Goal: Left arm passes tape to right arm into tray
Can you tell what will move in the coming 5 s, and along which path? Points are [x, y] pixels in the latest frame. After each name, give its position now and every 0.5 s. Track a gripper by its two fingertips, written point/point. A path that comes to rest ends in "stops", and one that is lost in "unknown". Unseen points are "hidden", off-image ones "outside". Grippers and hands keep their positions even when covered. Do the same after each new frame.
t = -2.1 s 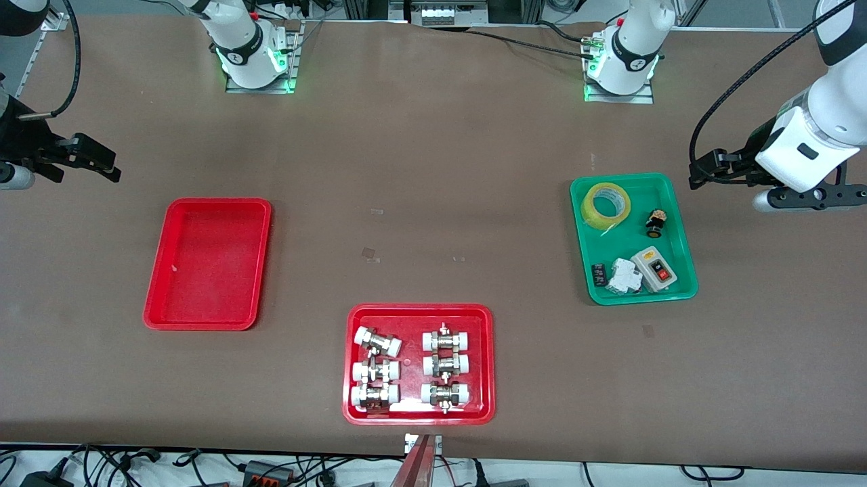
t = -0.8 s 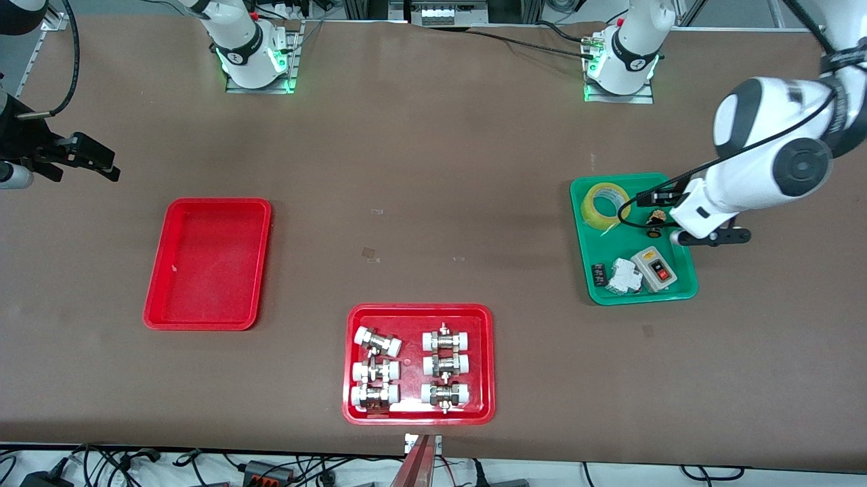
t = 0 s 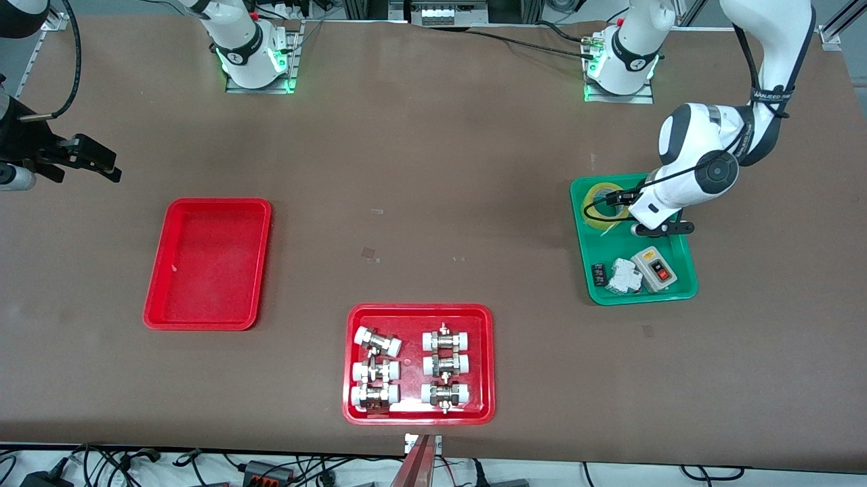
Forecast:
yellow tape roll: [606, 206] [606, 206] [596, 206] [585, 207] [574, 208] [512, 226] [455, 251] [429, 269] [419, 273] stops
robot's left gripper: [611, 203]/[646, 201] [613, 206]/[636, 205] [622, 206]/[630, 206] [630, 200]/[639, 199] [599, 206]/[609, 207] [539, 228]/[548, 228] [468, 250]/[476, 250] [444, 269]/[452, 268] [435, 266]/[443, 264] stops
robot's right gripper: [63, 178]/[116, 178] [67, 181]/[119, 181] [67, 181]/[119, 181] [67, 181]/[119, 181] [85, 185]/[134, 184] [191, 210]/[224, 201] [295, 224]/[320, 205] [352, 249]/[378, 228] [372, 272]/[398, 249] [385, 277]/[409, 254] [386, 279]/[409, 257]

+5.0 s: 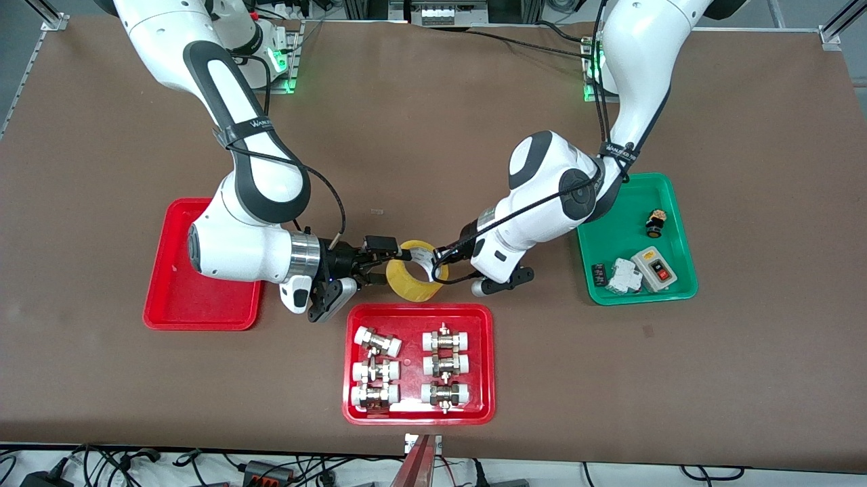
yellow tape roll: [415, 272] [415, 272] [415, 272] [409, 275] [390, 284] [371, 293] [298, 281] [209, 263] [213, 265] stops
robot's left gripper: [432, 264]/[440, 262] [432, 264]/[440, 262] [433, 264]/[440, 262] [433, 265]/[442, 263] [474, 284]/[506, 280] [606, 253]/[647, 262] [675, 235]/[724, 252] [715, 237]/[767, 244] [714, 218]/[764, 222] [715, 207]/[769, 207] [714, 207]/[767, 206]
robot's right gripper: [386, 279]/[409, 257] [389, 278]/[410, 258] [395, 276]/[409, 263] [396, 277]/[409, 263] [397, 276]/[410, 263] [371, 290]/[384, 278] [235, 298]/[244, 294] [188, 262]/[194, 259] [202, 261]/[207, 258] [200, 267]/[207, 262] [196, 275]/[210, 268]

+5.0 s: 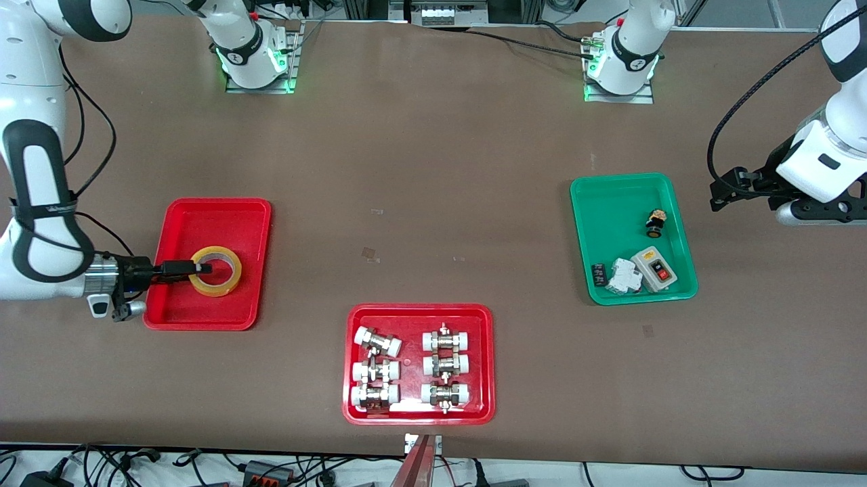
robot's right gripper: [196, 275]/[210, 268] [174, 284]/[201, 271] [124, 260]/[164, 255] [56, 238]/[110, 235] [37, 230]/[92, 233] [12, 215]/[70, 219] [28, 206]/[84, 210] [40, 188]/[95, 190] stops

